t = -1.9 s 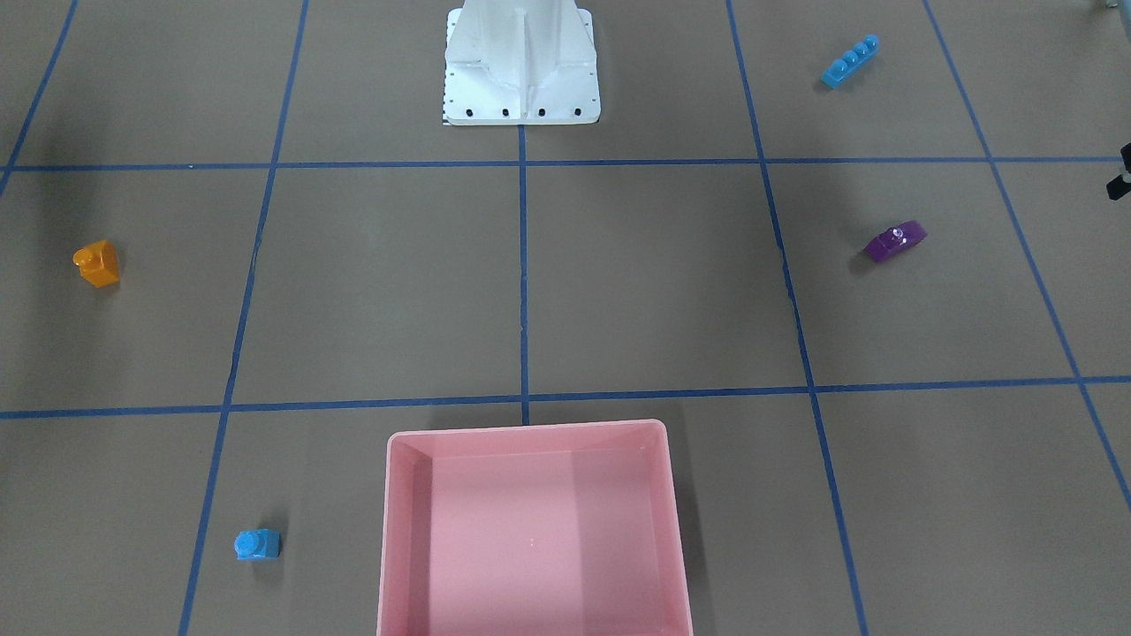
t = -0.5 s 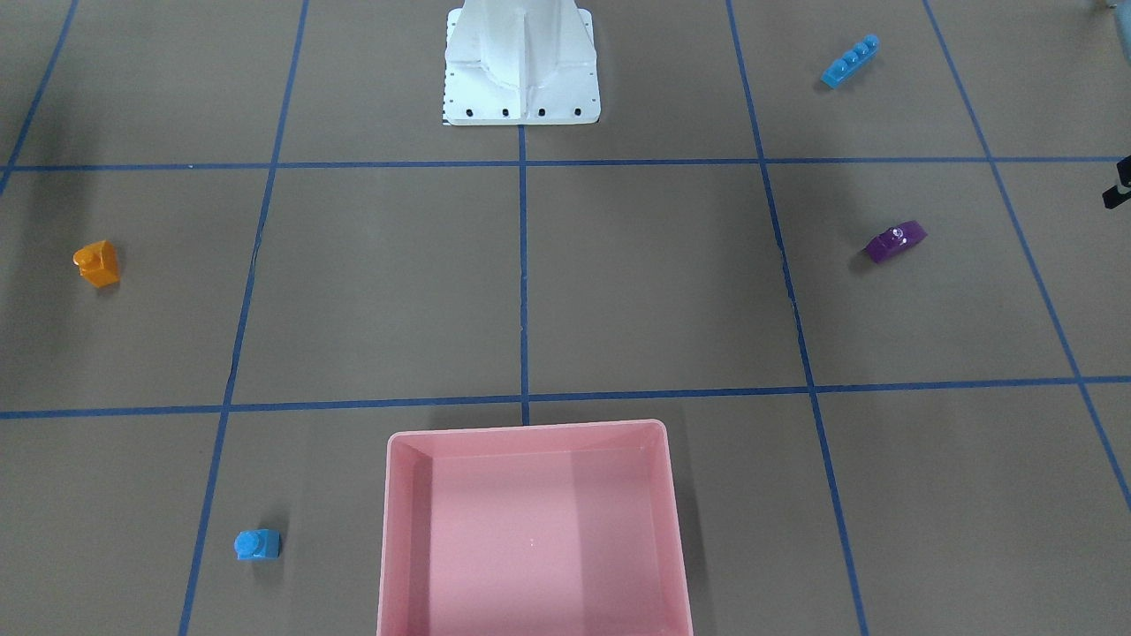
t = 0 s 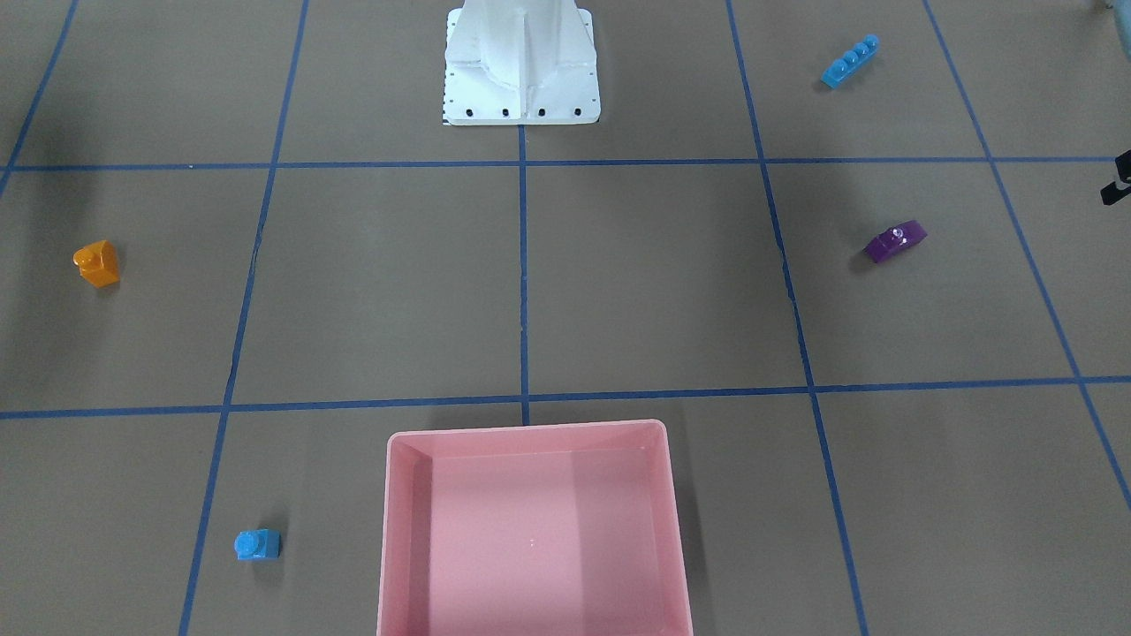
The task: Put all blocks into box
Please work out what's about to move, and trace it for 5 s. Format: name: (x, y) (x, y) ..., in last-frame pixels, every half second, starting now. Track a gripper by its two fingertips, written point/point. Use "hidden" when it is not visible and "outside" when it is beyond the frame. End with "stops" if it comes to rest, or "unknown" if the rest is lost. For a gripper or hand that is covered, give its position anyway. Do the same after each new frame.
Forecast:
orange block: (97, 263) (97, 263) (97, 263) (97, 263) (97, 263) (98, 263) (120, 279) (277, 360) (405, 431) (463, 479) (502, 506)
robot's left gripper: outside/(1107, 199) outside/(1106, 198) outside/(1106, 197) outside/(1107, 196) outside/(1105, 196) outside/(1081, 201) (1034, 239)/(970, 216) (974, 256)/(916, 220) (957, 259)/(911, 217) (930, 255)/(890, 211) (916, 256)/(879, 212)
robot's right gripper: outside (21, 241)/outside (74, 249)/(10, 279) (114, 255)/(51, 283) (117, 260)/(58, 282) (113, 255)/(91, 263) (132, 280)/(108, 285) (286, 364)/(258, 363) (441, 441)/(412, 434) (502, 499)/(475, 489) (531, 505)/(476, 487)

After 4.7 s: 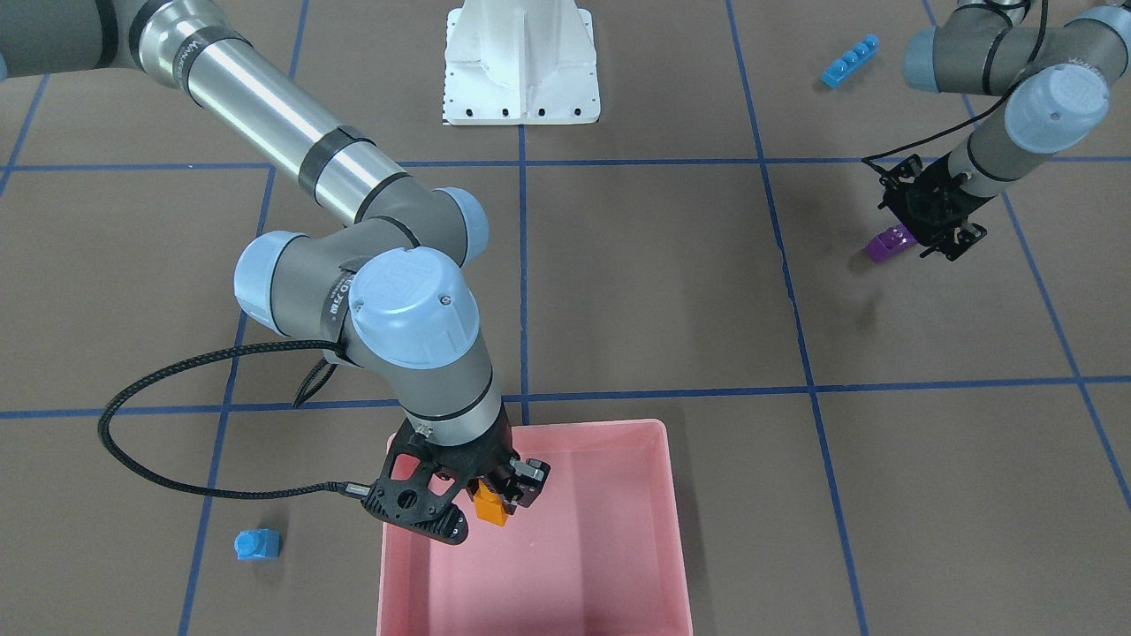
orange block: (489, 502) (513, 509) (537, 516) (548, 519) (548, 519) (548, 519) (547, 519) (539, 516) (531, 513) stops
purple block: (894, 242) (893, 241) (891, 239) (860, 253) (797, 298) (697, 408) (603, 513) (603, 524) (603, 536) stops
robot's left gripper: (923, 255)/(884, 211) (910, 260)/(874, 217) (902, 261)/(874, 227) (879, 251)/(864, 235) (796, 300)/(774, 286) (676, 384)/(649, 374) (619, 510)/(585, 502) (625, 517)/(539, 508) (610, 440)/(521, 438) (717, 344)/(637, 337) (853, 250)/(783, 233)
robot's right gripper: (510, 506)/(482, 496) (535, 505)/(460, 481) (391, 516)/(317, 487) (231, 490)/(161, 470) (86, 387)/(18, 382) outside outside outside outside outside outside

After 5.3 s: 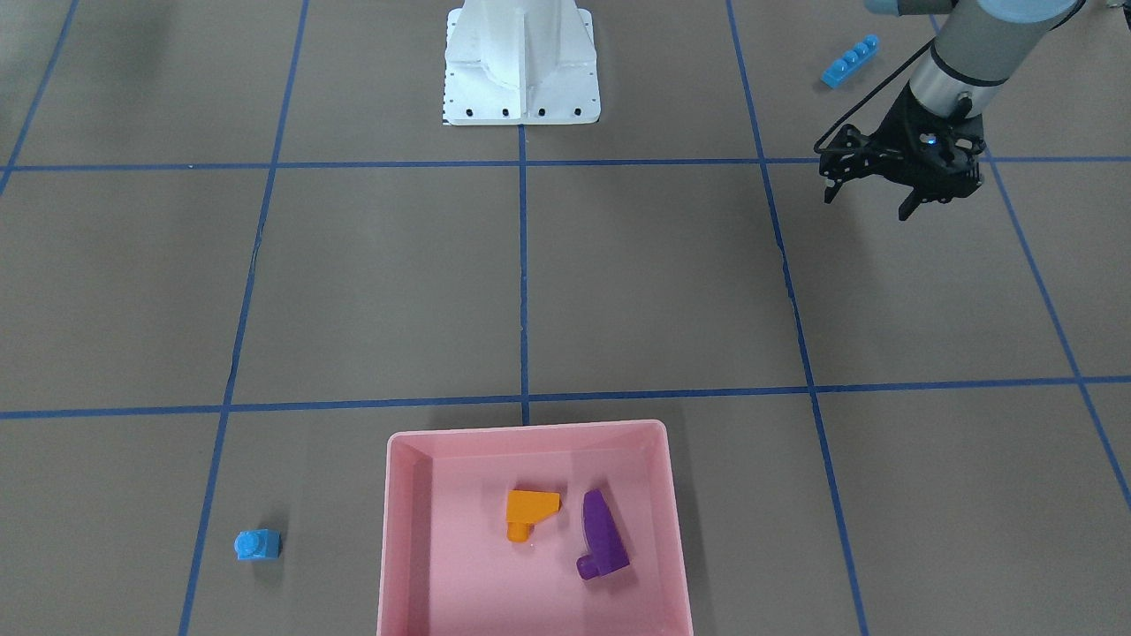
long blue block: (850, 60) (850, 60) (850, 60) (850, 60) (850, 60) (850, 60) (850, 60) (846, 60) (841, 60) (816, 98) (779, 159)
green block: hidden hidden hidden hidden hidden hidden (293, 413) (361, 455) (446, 508) (485, 565) (495, 624)
robot's left gripper: (897, 219)/(829, 202) (942, 194)/(876, 177) (955, 160)/(899, 137) (918, 128)/(871, 99) (883, 103)/(843, 73) (866, 94)/(828, 66) (861, 86)/(824, 61) (848, 80)/(834, 70) (841, 78)/(826, 68) (811, 93)/(795, 83) (772, 185)/(752, 175)
robot's right gripper: outside outside outside outside outside (125, 331)/(93, 331) (318, 420)/(285, 415) (414, 495)/(382, 487) (481, 525)/(451, 516) (523, 513)/(467, 498) (427, 514)/(353, 492)

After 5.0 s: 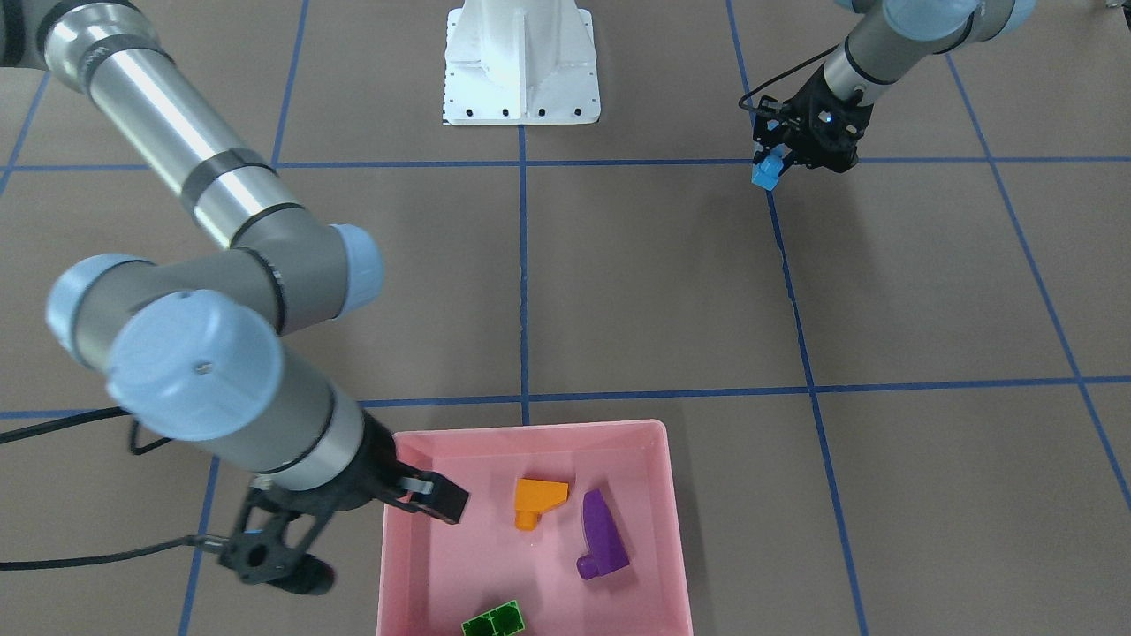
long blue block: (779, 159) (725, 302) (671, 444) (608, 552) (542, 574) (539, 572) stops
small blue block: hidden hidden hidden (256, 544) (254, 547) (242, 561) (230, 575) (324, 557) (452, 541) (491, 566) (498, 571)
robot's left gripper: (772, 185)/(752, 175) (733, 309)/(707, 300) (677, 477)/(645, 471) (641, 574)/(603, 569) (650, 571)/(555, 558) (761, 548)/(667, 531) (1026, 491)/(942, 466) outside/(1112, 407) outside/(1129, 322) outside/(1112, 269) outside/(1108, 261)
robot's right gripper: (427, 514)/(353, 492) (255, 536)/(184, 519) (256, 546)/(185, 529) (282, 548)/(212, 533) (295, 544)/(228, 530) (274, 542)/(247, 537) (234, 569)/(207, 562) (369, 546)/(340, 534) (485, 525)/(459, 512) (502, 511)/(434, 479) (211, 440)/(136, 422)

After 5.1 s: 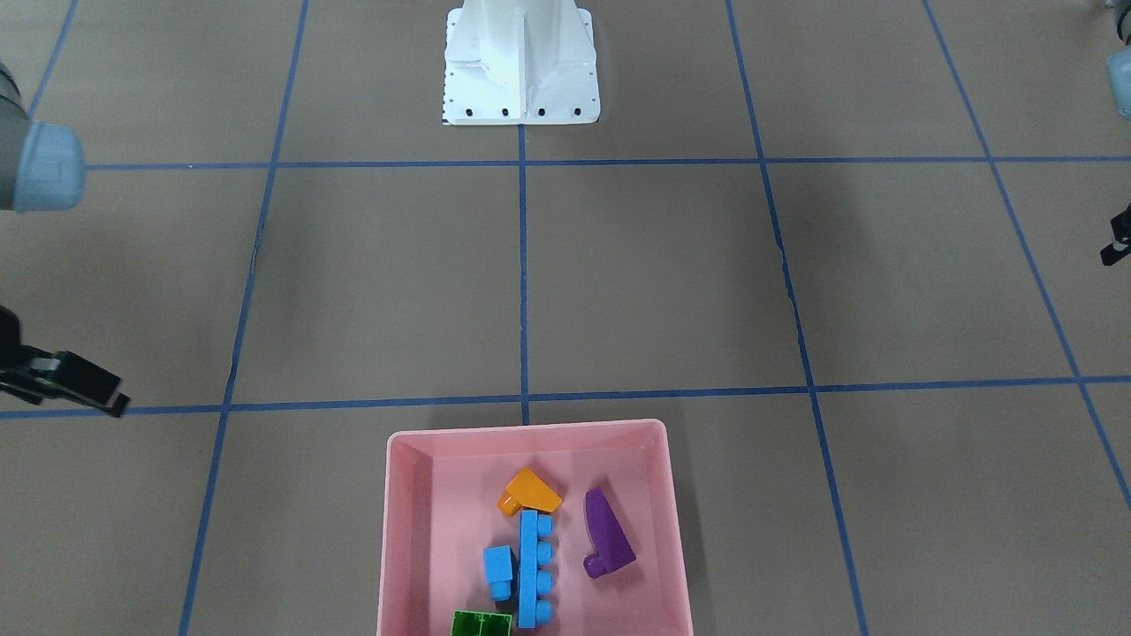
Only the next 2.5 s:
robot's right gripper: (118, 407)/(42, 396) outside outside stops

